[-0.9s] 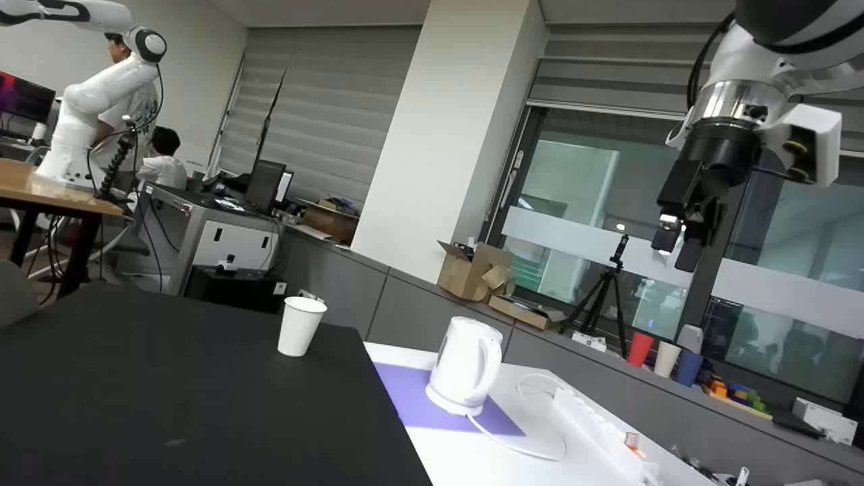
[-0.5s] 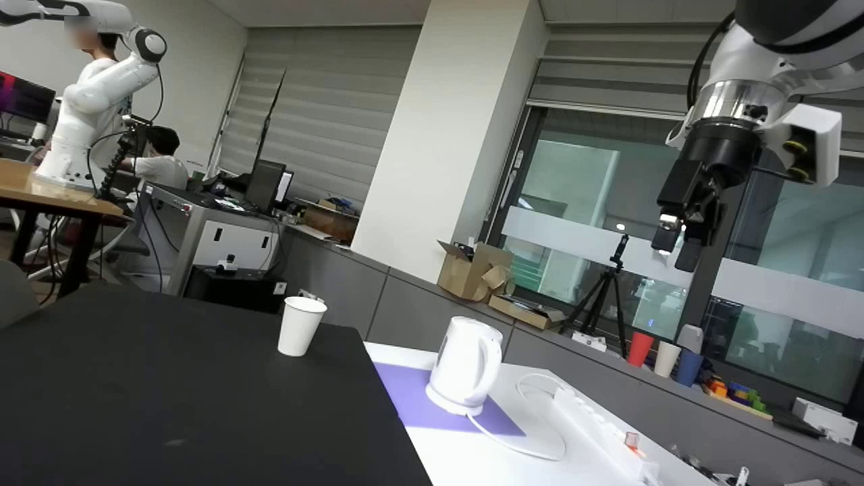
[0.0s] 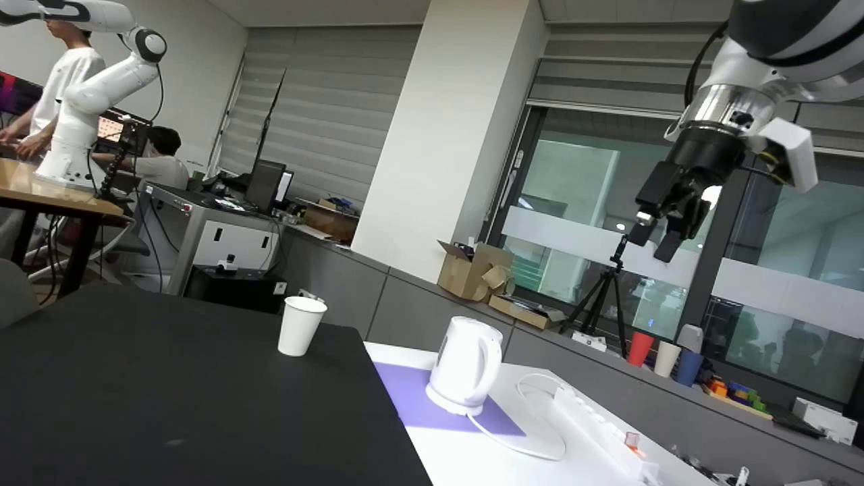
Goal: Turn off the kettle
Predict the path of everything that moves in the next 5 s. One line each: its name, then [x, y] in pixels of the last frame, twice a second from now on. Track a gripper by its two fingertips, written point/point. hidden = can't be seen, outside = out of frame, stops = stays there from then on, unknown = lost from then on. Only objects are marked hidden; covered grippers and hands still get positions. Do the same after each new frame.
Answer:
gripper: [659, 258]/[637, 244] [598, 272]/[578, 267] [537, 277]/[532, 275] [526, 286]/[526, 286] [525, 289]/[525, 289] [518, 314]/[517, 314] [508, 339]/[508, 339] [498, 349]/[498, 349] [499, 350]/[499, 350] [503, 354]/[502, 354] [484, 330]/[484, 330]

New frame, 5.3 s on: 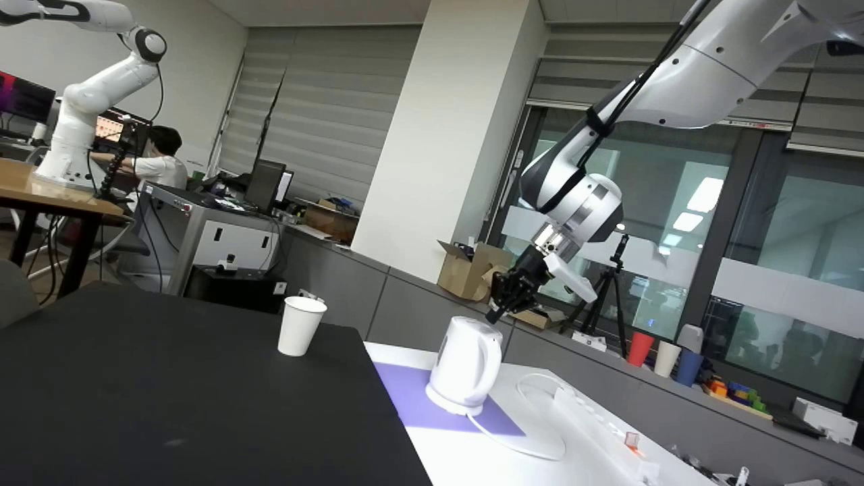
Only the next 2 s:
gripper: [490, 322]/[490, 322] [506, 306]/[505, 306] [515, 306]/[515, 306] [520, 298]/[520, 298] [526, 298]/[517, 295]

